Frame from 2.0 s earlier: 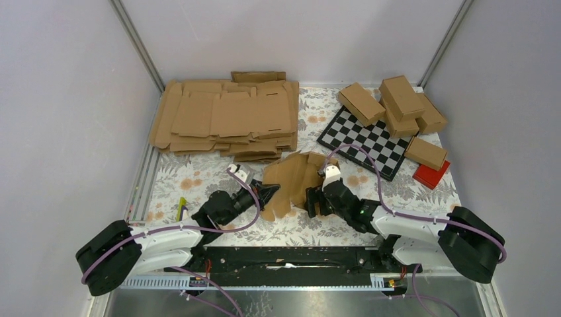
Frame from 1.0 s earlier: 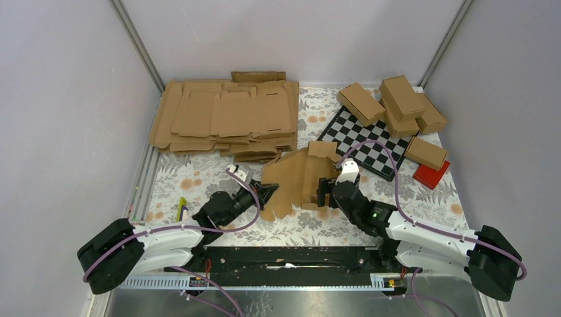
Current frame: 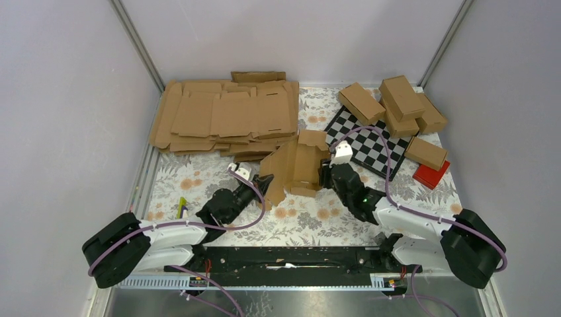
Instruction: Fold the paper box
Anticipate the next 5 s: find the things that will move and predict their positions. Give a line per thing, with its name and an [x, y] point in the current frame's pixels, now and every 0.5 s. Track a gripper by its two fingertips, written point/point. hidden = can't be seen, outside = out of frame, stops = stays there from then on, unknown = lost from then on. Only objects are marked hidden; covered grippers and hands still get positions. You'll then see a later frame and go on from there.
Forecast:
robot's left gripper: [273, 175]/[273, 175] [274, 174]/[274, 174] [262, 167]/[280, 177] [273, 168]/[273, 168] [277, 169]/[277, 169] [280, 171]/[280, 171] [283, 173]/[283, 173] [283, 173]/[283, 173] [284, 173]/[284, 173] [286, 173]/[286, 173] [289, 176]/[289, 176]
robot's right gripper: [319, 168]/[328, 167] [322, 159]/[328, 158] [325, 157]/[325, 157] [323, 159]/[323, 159] [318, 173]/[327, 169] [310, 184]/[323, 178] [309, 186]/[326, 179] [313, 182]/[330, 179] [315, 181]/[330, 180] [308, 190]/[326, 183] [307, 195]/[327, 186]

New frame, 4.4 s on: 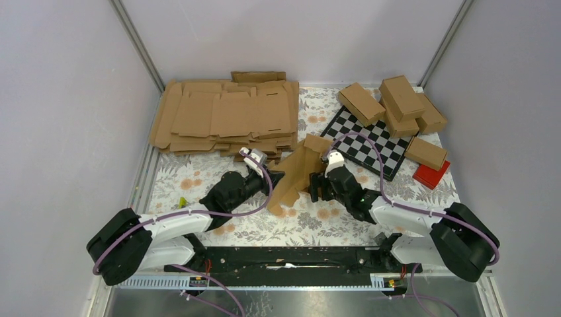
robot's right gripper: [308, 189]/[327, 182] [307, 194]/[327, 186] [307, 196]/[327, 187] [312, 190]/[328, 185] [313, 182]/[332, 180] [311, 180]/[334, 177] [317, 181]/[334, 181] [315, 179]/[335, 180] [317, 187]/[340, 187] [324, 180]/[347, 180] [317, 182]/[339, 181]

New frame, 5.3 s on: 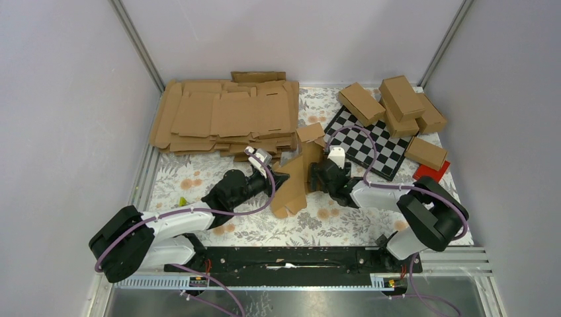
brown cardboard box blank: [298, 172] [297, 171] [300, 168] [300, 165] [302, 163] [302, 164] [300, 168] [300, 172] [301, 175] [302, 178] [302, 182]
robot's left gripper: [289, 175]/[289, 175] [290, 174]/[290, 174] [290, 168]/[290, 168] [287, 163]/[290, 163] [297, 163]/[297, 163] [296, 162]/[296, 162] [291, 166]/[291, 166] [294, 169]/[294, 169] [296, 172]/[296, 172] [298, 176]/[298, 176] [298, 181]/[298, 181]
robot's right gripper: [315, 181]/[337, 180] [312, 179]/[334, 178] [313, 178]/[333, 177] [313, 180]/[330, 178] [315, 182]/[328, 180] [318, 183]/[328, 182] [321, 187]/[324, 187] [322, 190]/[323, 190] [327, 196]/[328, 196] [326, 202]/[327, 202] [323, 211]/[324, 211]

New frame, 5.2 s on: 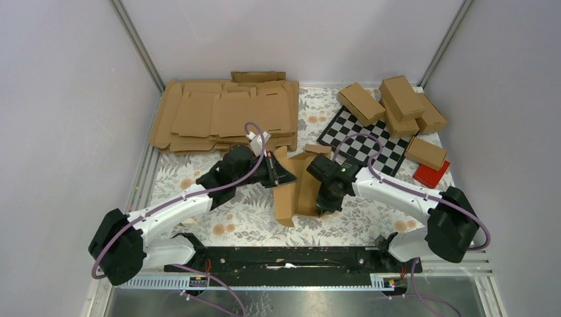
brown cardboard box blank: [302, 185] [298, 193] [295, 192] [291, 192] [290, 192] [290, 192] [292, 189] [298, 187] [299, 187] [291, 183] [290, 181]
robot's left gripper: [297, 179]/[297, 179] [296, 186]/[296, 186] [282, 186]/[291, 184] [273, 190]/[286, 187] [274, 190]/[286, 187] [272, 189]/[284, 186] [276, 187]/[280, 186] [284, 176]/[286, 176] [298, 162]/[311, 172] [245, 143]/[273, 141] [276, 206]/[296, 188]
robot's right gripper: [320, 212]/[321, 213] [316, 224]/[317, 224] [302, 211]/[313, 216] [301, 208]/[316, 213] [300, 204]/[324, 207] [305, 188]/[329, 187] [306, 171]/[330, 170] [316, 168]/[341, 167] [323, 178]/[347, 177] [323, 177]/[347, 177] [325, 172]/[348, 172]

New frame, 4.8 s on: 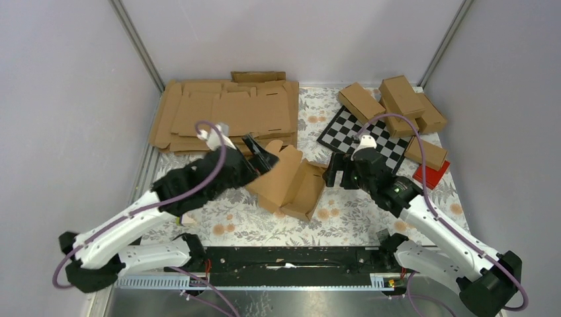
brown cardboard box blank: [288, 181] [291, 180] [290, 180] [293, 180] [297, 172] [301, 172] [306, 183] [304, 182] [300, 179] [296, 177] [290, 176]
robot's left gripper: [257, 171]/[278, 158] [280, 216]/[298, 195] [289, 223]/[303, 205] [293, 218]/[299, 210] [291, 211]/[291, 210] [276, 200]/[277, 200] [274, 197]/[274, 197] [272, 196]/[272, 197] [268, 195]/[268, 195] [266, 195]/[266, 195] [260, 195]/[261, 195]
robot's right gripper: [324, 175]/[348, 175] [328, 170]/[351, 170] [338, 172]/[361, 171] [340, 176]/[362, 174] [339, 177]/[361, 175] [327, 195]/[348, 192] [325, 200]/[346, 202] [325, 193]/[347, 196] [326, 193]/[349, 194] [321, 199]/[343, 201] [319, 197]/[342, 198]

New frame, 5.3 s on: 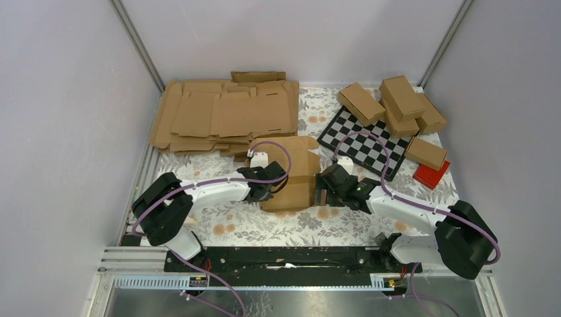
robot's right gripper: [316, 198]/[340, 199] [332, 189]/[347, 190] [328, 189]/[336, 189] [327, 186]/[332, 187] [325, 182]/[330, 183] [320, 183]/[327, 184] [317, 184]/[324, 184] [311, 190]/[322, 191] [305, 190]/[317, 193] [306, 198]/[317, 199] [312, 197]/[319, 196]

